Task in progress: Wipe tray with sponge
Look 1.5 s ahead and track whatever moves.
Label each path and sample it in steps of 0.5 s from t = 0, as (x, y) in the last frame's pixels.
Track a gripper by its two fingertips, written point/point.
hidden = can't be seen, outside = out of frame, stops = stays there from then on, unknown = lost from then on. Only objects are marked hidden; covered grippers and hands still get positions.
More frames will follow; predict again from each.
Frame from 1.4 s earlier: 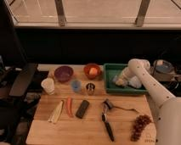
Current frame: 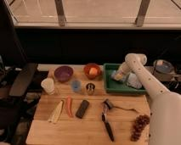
light blue cloth: (128, 79) (130, 82) (133, 80) (131, 79)
robot's right gripper: (117, 76)/(117, 76) (120, 83)/(121, 82) (127, 76)/(127, 75) (119, 74)/(120, 74)

